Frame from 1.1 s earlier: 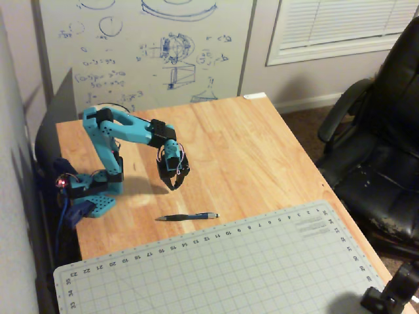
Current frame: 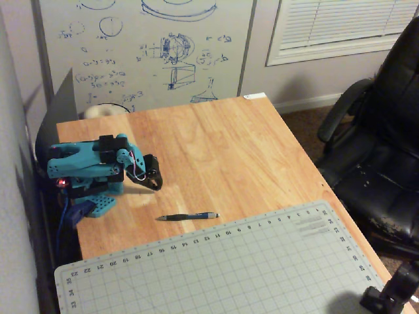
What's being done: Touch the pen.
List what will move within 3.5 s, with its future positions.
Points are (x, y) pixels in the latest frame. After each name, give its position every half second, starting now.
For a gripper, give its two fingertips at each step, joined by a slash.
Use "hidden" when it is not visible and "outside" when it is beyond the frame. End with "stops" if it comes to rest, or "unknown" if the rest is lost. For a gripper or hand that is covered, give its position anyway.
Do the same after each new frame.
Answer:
robot gripper: (156, 190)/(159, 189) (166, 189)/(168, 188) (176, 203)/(179, 202) (177, 210)/(179, 210) (176, 213)/(179, 213) (180, 216)/(183, 215) stops

